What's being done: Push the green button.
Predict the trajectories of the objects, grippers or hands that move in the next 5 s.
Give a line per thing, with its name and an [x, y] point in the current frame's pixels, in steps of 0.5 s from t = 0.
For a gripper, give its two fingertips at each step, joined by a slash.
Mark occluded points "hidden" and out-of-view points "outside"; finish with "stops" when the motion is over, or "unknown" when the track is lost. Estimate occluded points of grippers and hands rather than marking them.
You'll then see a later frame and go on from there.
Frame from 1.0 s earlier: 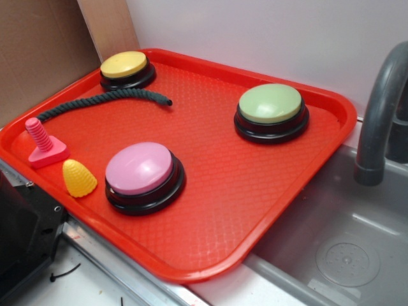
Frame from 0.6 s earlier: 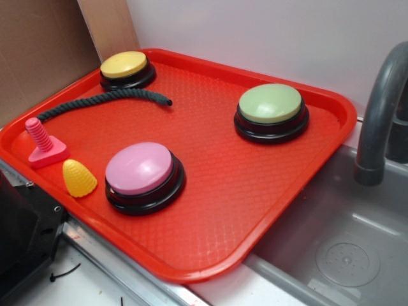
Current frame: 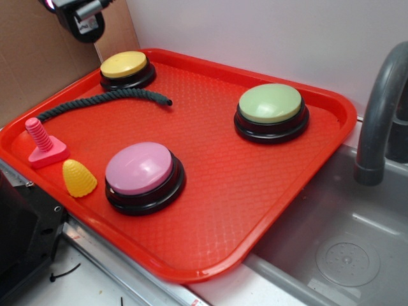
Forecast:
robot's right gripper: [66, 8]/[92, 28] [118, 25]/[143, 46] [201, 48]/[227, 68] [245, 71]/[273, 91] [249, 82]/[274, 107] [243, 90]/[267, 115] [254, 90]/[276, 116] [243, 102]/[264, 128] [235, 87]/[257, 114] [224, 74]/[245, 102] [212, 56]/[235, 82]

